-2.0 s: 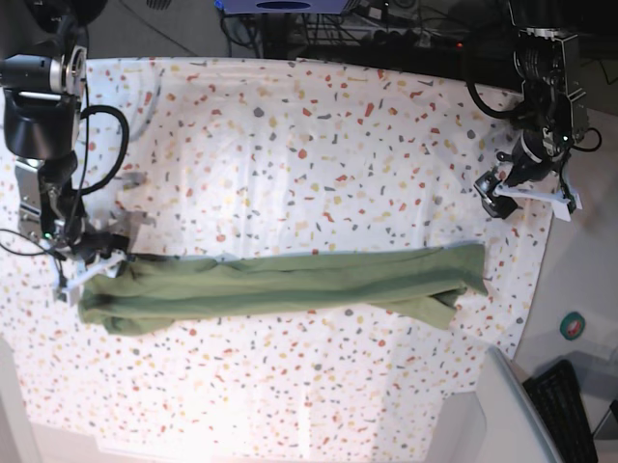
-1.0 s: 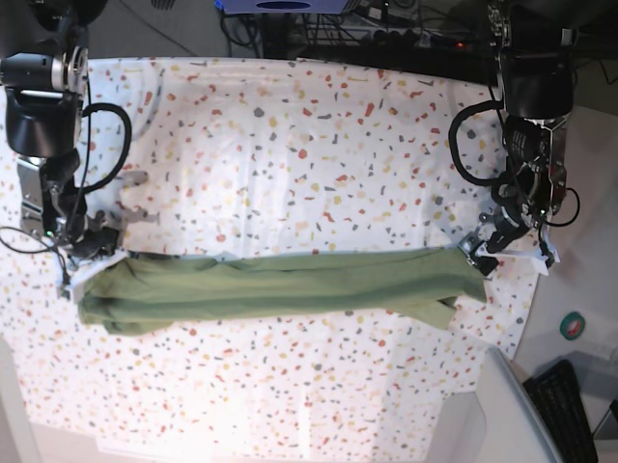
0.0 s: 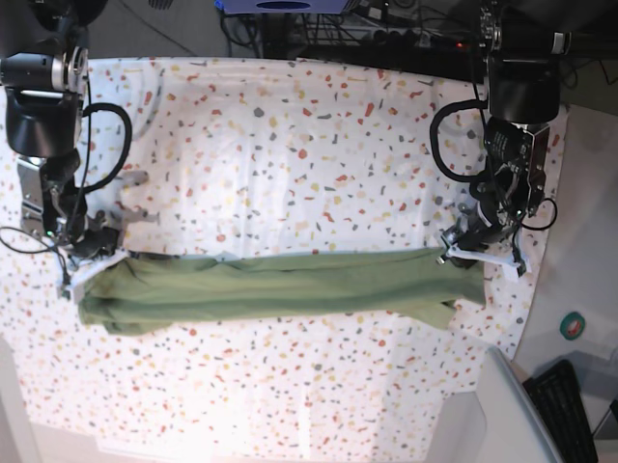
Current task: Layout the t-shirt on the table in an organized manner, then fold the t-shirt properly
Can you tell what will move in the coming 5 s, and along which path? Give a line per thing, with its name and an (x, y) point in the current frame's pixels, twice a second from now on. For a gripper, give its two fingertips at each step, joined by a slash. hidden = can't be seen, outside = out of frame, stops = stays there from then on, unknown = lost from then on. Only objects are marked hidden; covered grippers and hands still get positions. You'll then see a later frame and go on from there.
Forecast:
green t-shirt: (280, 287) (281, 289) (281, 289) (281, 289) (283, 286) (285, 284) (249, 349) (223, 404) (231, 371) (245, 293) (243, 301)
robot's left gripper: (471, 248)/(453, 261) (456, 264)/(455, 265) (471, 258)/(457, 269) (476, 261)/(463, 272) (468, 278)/(466, 279) (508, 319)/(507, 320) (462, 354)/(461, 355) outside (458, 350)/(457, 351) (440, 219)/(438, 219) (447, 242)/(446, 243)
robot's right gripper: (111, 265)/(109, 264) (111, 265)/(109, 264) (111, 265)/(109, 264) (111, 265)/(109, 264) (111, 252)/(110, 252) (56, 295)/(55, 294) (41, 354)/(40, 353) outside (25, 323)/(24, 322) (65, 210)/(63, 210) (68, 264)/(67, 263)

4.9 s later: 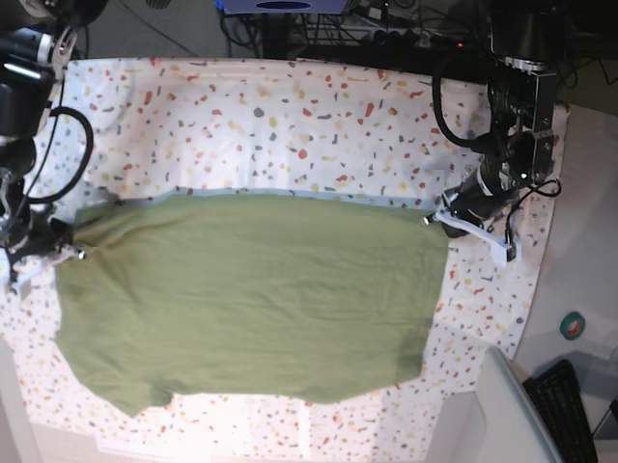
green t-shirt: (243, 298) (241, 313) (242, 313) (242, 313) (242, 313) (242, 313) (242, 293) (242, 273) (237, 255) (238, 259) (238, 272)
robot's left gripper: (448, 232)/(447, 232) (450, 250)/(449, 251) (449, 250)/(448, 250) (450, 246)/(449, 247) (449, 243)/(448, 244) (449, 240)/(447, 241) (448, 223)/(446, 224) (450, 188)/(448, 188) (446, 167)/(445, 168) (447, 182)/(446, 183) (454, 235)/(453, 235)
robot's right gripper: (62, 254)/(61, 253) (65, 302)/(39, 289) (43, 266)/(20, 250) (67, 267)/(41, 255) (94, 273)/(67, 262) (105, 268)/(80, 258) (79, 247)/(79, 247) (73, 167)/(72, 167) (73, 134)/(72, 134) (72, 169)/(71, 168) (83, 247)/(83, 246)

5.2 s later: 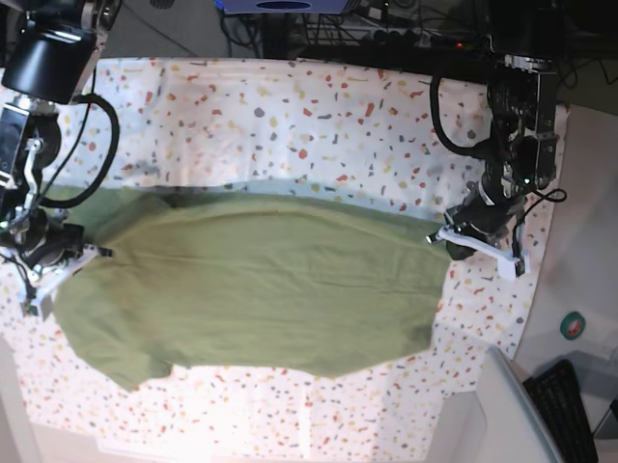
green t-shirt: (238, 283) (237, 289) (237, 291) (238, 291) (238, 291) (238, 291) (238, 291) (238, 291) (240, 288) (247, 257) (259, 186)
robot's left gripper: (454, 252)/(453, 253) (457, 275)/(456, 276) (448, 292)/(447, 293) (444, 289)/(442, 289) (474, 300)/(431, 331) (490, 222)/(461, 259) (473, 224)/(448, 263) (458, 250)/(425, 286) (421, 260)/(420, 261) (435, 220)/(434, 220) (468, 139)/(467, 140)
robot's right gripper: (77, 269)/(77, 269) (83, 286)/(82, 286) (96, 295)/(95, 295) (84, 296)/(84, 296) (59, 324)/(29, 308) (57, 238)/(43, 210) (71, 210)/(68, 181) (62, 227)/(60, 198) (64, 217)/(61, 197) (54, 178)/(54, 176) (56, 110)/(55, 108)

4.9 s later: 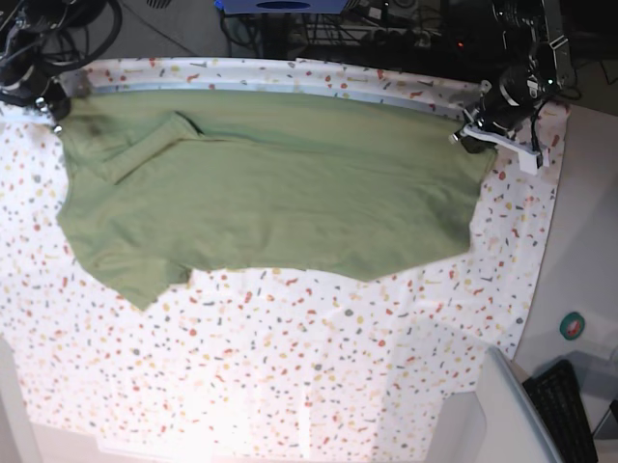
green t-shirt: (259, 186) (260, 184) (260, 181) (261, 179) (261, 179) (261, 179) (261, 179) (261, 179) (261, 179) (257, 177) (251, 175)
robot's left gripper: (470, 147)/(469, 147) (468, 142)/(467, 143) (534, 145)/(503, 170) (506, 211)/(505, 211) (511, 209)/(511, 209) (520, 207)/(506, 214) (526, 235)/(478, 256) (482, 250)/(447, 265) (464, 252)/(464, 252) (460, 251)/(460, 251) (418, 201)/(417, 200)
robot's right gripper: (53, 119)/(52, 117) (56, 108)/(55, 107) (26, 132)/(15, 102) (57, 252)/(35, 228) (76, 287)/(48, 272) (88, 271)/(64, 263) (80, 267)/(79, 266) (84, 268)/(83, 268) stops

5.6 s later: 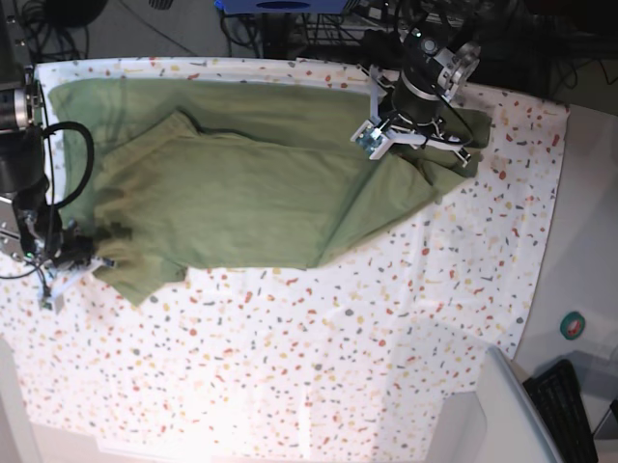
green t-shirt: (245, 172) (245, 172) (245, 172) (245, 172) (245, 172) (245, 172) (245, 172) (245, 172) (245, 172) (262, 180) (273, 202)
robot's left gripper: (395, 148)/(394, 148) (425, 174)/(387, 136) (454, 238)/(435, 196) (419, 222)/(401, 191) (415, 207)/(398, 180) (410, 209)/(394, 181) (410, 210)/(396, 185) (407, 204)/(398, 188) (409, 189)/(408, 188) (433, 258)/(432, 257) (437, 307)/(436, 307)
robot's right gripper: (86, 269)/(84, 268) (86, 269)/(84, 268) (90, 270)/(88, 270) (91, 271)/(89, 270) (91, 271)/(89, 270) (91, 271)/(90, 270) (91, 271)/(90, 270) (91, 271)/(90, 270) (91, 271)/(90, 270) (92, 271)/(90, 270) (99, 300)/(98, 300)

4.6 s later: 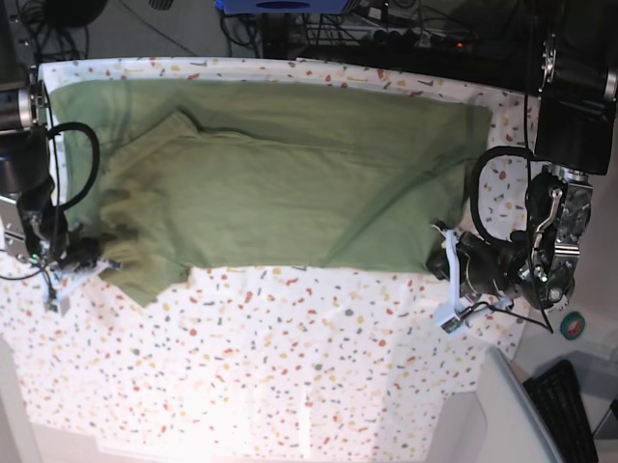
green t-shirt: (266, 181) (275, 207) (274, 207) (275, 209) (273, 206) (270, 198) (276, 187) (280, 179) (278, 175) (277, 170) (280, 166)
robot's left gripper: (433, 264)/(432, 263) (447, 303)/(446, 302) (434, 291)/(433, 291) (436, 285)/(435, 284) (454, 278)/(453, 277) (465, 249)/(464, 249) (471, 258)/(470, 257) (471, 228)/(470, 227) (473, 222)/(473, 221) (468, 195)/(468, 194) (467, 175)/(466, 174)
robot's right gripper: (92, 271)/(91, 271) (101, 305)/(99, 305) (100, 315)/(99, 315) (95, 314)/(94, 314) (95, 301)/(94, 301) (89, 279)/(88, 279) (91, 250)/(90, 250) (78, 244)/(76, 243) (80, 209)/(79, 209) (82, 186)/(81, 186) (84, 169)/(82, 168)

